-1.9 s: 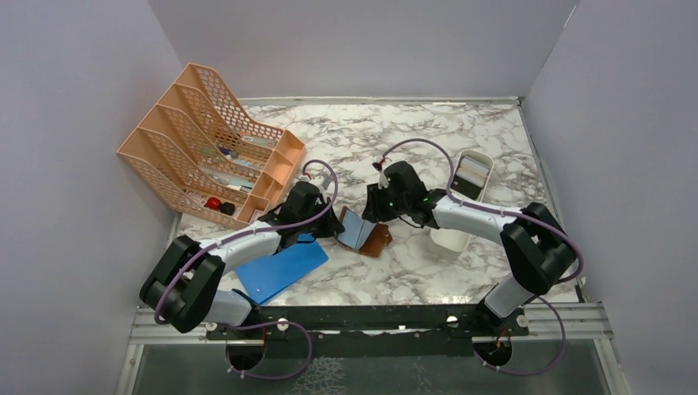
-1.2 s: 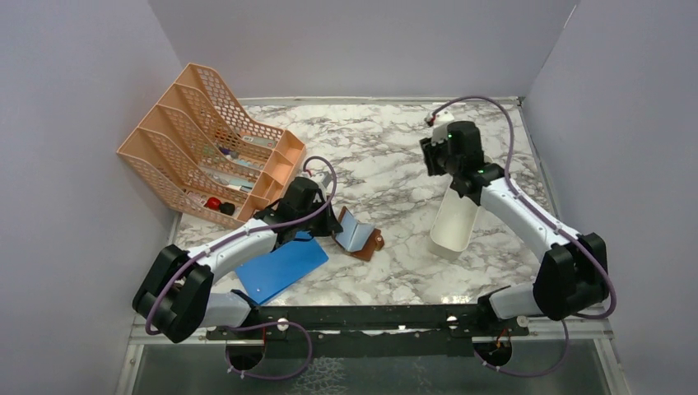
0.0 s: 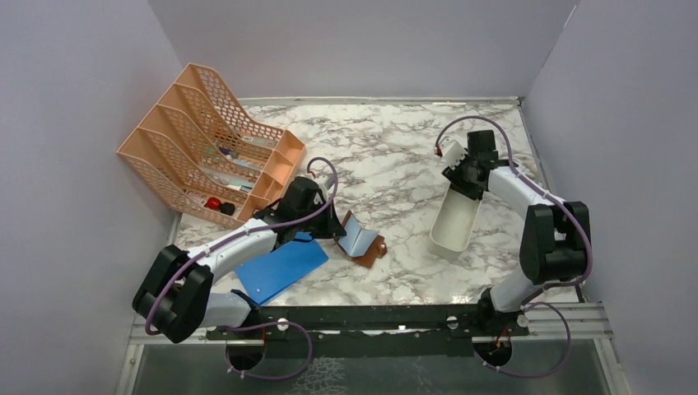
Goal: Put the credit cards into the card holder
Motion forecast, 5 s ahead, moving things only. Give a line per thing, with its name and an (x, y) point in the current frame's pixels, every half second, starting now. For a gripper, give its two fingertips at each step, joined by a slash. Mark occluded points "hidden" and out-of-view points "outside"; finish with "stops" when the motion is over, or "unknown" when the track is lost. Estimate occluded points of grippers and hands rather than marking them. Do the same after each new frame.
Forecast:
brown card holder with blue sleeves: (361, 239) (362, 239) (362, 240) (362, 240) (363, 239) (363, 239) (363, 238) (366, 234) (369, 228) stops
black credit card: (467, 188) (467, 188) (467, 188) (467, 188) (467, 187) (467, 186) (468, 184) (468, 175) (469, 163) (462, 156) (422, 173)
robot's left gripper: (345, 233)/(345, 233) (347, 233)/(347, 233) (347, 233)/(347, 233) (348, 233)/(348, 233) (348, 232)/(348, 232) (348, 232)/(348, 232) (348, 231)/(348, 231) (348, 231)/(348, 231) (352, 224)/(352, 224) (356, 216)/(356, 216) (356, 224)/(356, 224)
robot's right gripper: (464, 187)/(474, 176) (468, 185)/(477, 175) (468, 186)/(476, 176) (470, 184)/(476, 176) (471, 182)/(477, 176) (472, 180)/(476, 175) (473, 176)/(476, 174) (473, 175)/(473, 175) (477, 162)/(477, 162) (464, 153)/(464, 153) (422, 176)/(422, 176)

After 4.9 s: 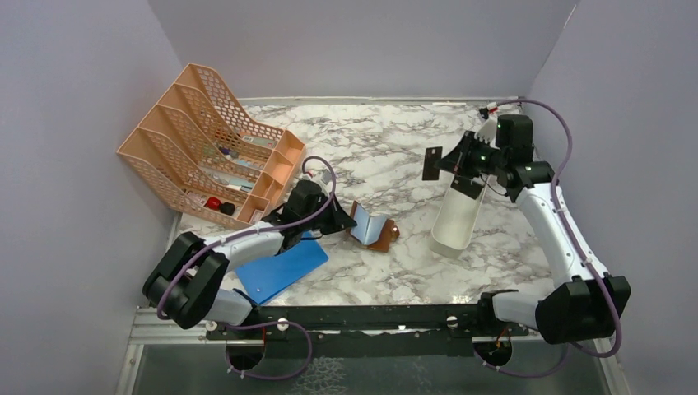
brown card holder with blue sleeves: (373, 227) (372, 235) (372, 233) (368, 234) (362, 236) stops
black credit card: (432, 164) (381, 212) (366, 215) (366, 223) (369, 232) (371, 236) (371, 235) (371, 236) (369, 236) stops
robot's left gripper: (356, 223)/(356, 223) (355, 234)/(355, 234) (354, 231)/(354, 231) (352, 228)/(352, 228) (341, 238)/(343, 237) (340, 241)/(340, 241) (338, 242)/(342, 241) stops
robot's right gripper: (436, 165)/(436, 165) (386, 212)/(386, 212) (369, 220)/(369, 220) (373, 222)/(373, 222) (378, 235)/(378, 235) (373, 237)/(373, 237) stops

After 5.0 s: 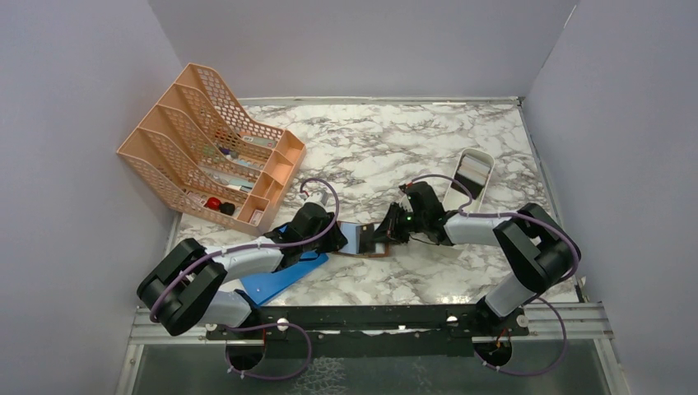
brown card holder with blue sleeves: (362, 240) (366, 240) (369, 241) (373, 241) (375, 241) (375, 241) (377, 241) (380, 240) stops
robot's left gripper: (338, 241)/(346, 240) (344, 243)/(351, 242) (348, 247)/(354, 246) (348, 248)/(354, 246) (353, 247)/(358, 246) (353, 245)/(361, 245) (355, 243)/(361, 242) (357, 239)/(361, 239) (362, 239)/(366, 238) (369, 237)/(370, 237) (373, 237)/(374, 237)
robot's right gripper: (370, 239)/(371, 239) (370, 239)/(370, 239) (376, 235)/(384, 238) (376, 236)/(384, 238) (371, 237)/(373, 237) (369, 238)/(374, 239) (371, 239)/(376, 240) (384, 234)/(386, 234) (384, 238)/(386, 238) stops

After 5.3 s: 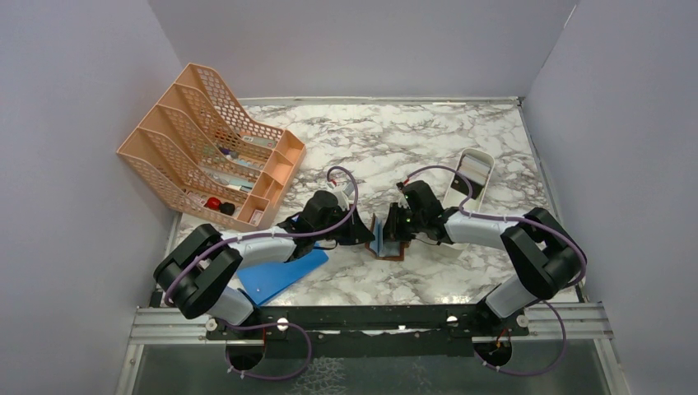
brown card holder with blue sleeves: (386, 239) (384, 239) (376, 236) (370, 234) stops
robot's left gripper: (374, 237)/(374, 237) (371, 239)/(373, 239) (362, 227)/(362, 227) (356, 232)/(356, 232) (359, 237)/(360, 237) (351, 232)/(355, 232) (353, 235)/(355, 235) stops
robot's right gripper: (379, 238)/(381, 238) (378, 238)/(381, 238) (376, 230)/(384, 231) (370, 224)/(380, 226) (386, 191)/(398, 190) (412, 173)/(425, 168) (444, 173)/(457, 166) (466, 188)/(478, 179) (467, 184)/(477, 174) stops

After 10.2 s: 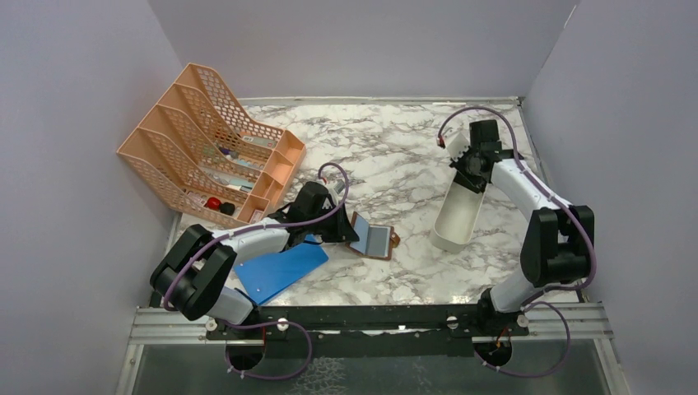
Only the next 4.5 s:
black credit card: (470, 181) (467, 160) (431, 164) (390, 216) (379, 233) (376, 234) (372, 234) (370, 235) stops
robot's left gripper: (358, 238)/(358, 238) (359, 238)/(359, 238) (362, 235)/(362, 235) (355, 240)/(361, 238) (350, 240)/(354, 240) (349, 240)/(349, 239) stops
robot's right gripper: (473, 176)/(473, 176) (470, 160)/(470, 160) (435, 163)/(435, 163) (395, 213)/(395, 213) (382, 231)/(382, 231) (381, 231)/(381, 231) (376, 232)/(376, 232) stops

